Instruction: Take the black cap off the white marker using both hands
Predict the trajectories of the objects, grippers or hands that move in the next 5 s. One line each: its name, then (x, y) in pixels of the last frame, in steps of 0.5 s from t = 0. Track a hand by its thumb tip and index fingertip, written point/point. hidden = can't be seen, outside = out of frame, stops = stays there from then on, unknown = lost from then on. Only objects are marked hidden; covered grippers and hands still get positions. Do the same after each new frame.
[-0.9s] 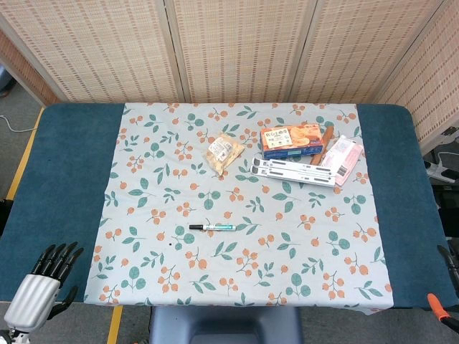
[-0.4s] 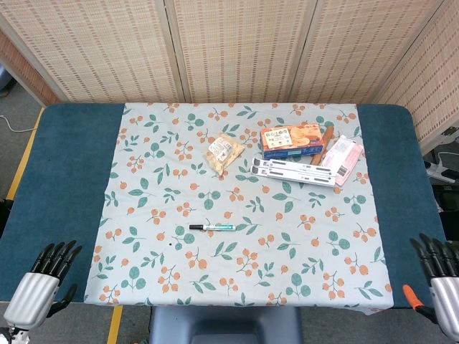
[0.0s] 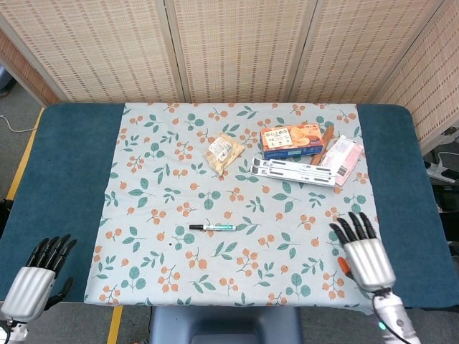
white marker: (216, 228) (216, 228) (216, 228) (216, 228) (217, 229) (218, 229) (219, 230) (219, 233) (216, 236) (211, 237) (209, 238)
black marker cap: (196, 227) (196, 227) (196, 227) (196, 227) (197, 227) (197, 227) (198, 230) (198, 232) (195, 234) (189, 236) (187, 238)
left robot hand: (71, 278)/(76, 240) (65, 271)/(68, 233) (59, 267)/(59, 229) (59, 267)/(59, 228) (58, 267)/(58, 228) (68, 266)/(71, 229) (119, 254)/(128, 228) (167, 244)/(169, 231) (184, 241)/(185, 229) (190, 240)/(188, 232) (192, 240)/(187, 234)
right robot hand: (340, 259)/(331, 225) (255, 242)/(249, 218) (222, 232)/(219, 216) (222, 232)/(218, 214) (223, 233)/(220, 216) (224, 233)/(221, 217) (229, 235)/(223, 217) (229, 237)/(224, 219) (226, 240)/(221, 222) (221, 242)/(217, 223) (219, 243)/(215, 224)

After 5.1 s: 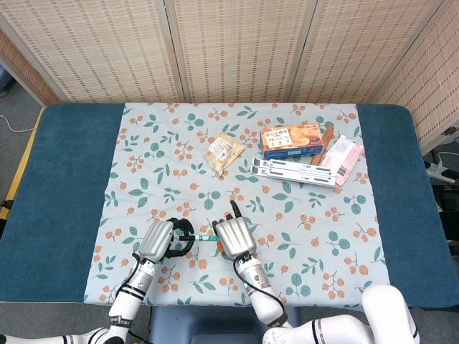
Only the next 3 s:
white marker: (209, 238) (209, 237) (208, 235) (217, 231) (228, 233) stops
black marker cap: (187, 238) (186, 236) (182, 230) (173, 222) (175, 232) (184, 238) (186, 239)
left robot hand: (192, 240)/(187, 234) (191, 239)/(187, 234) (187, 233)/(183, 227) (178, 224)/(173, 219) (178, 235)/(177, 227) (173, 236)/(176, 209) (122, 255)/(125, 220)
right robot hand: (219, 243)/(214, 224) (218, 242)/(214, 222) (217, 239)/(214, 221) (226, 236)/(223, 218) (234, 239)/(227, 217) (249, 241)/(238, 210) (340, 264)/(336, 225)

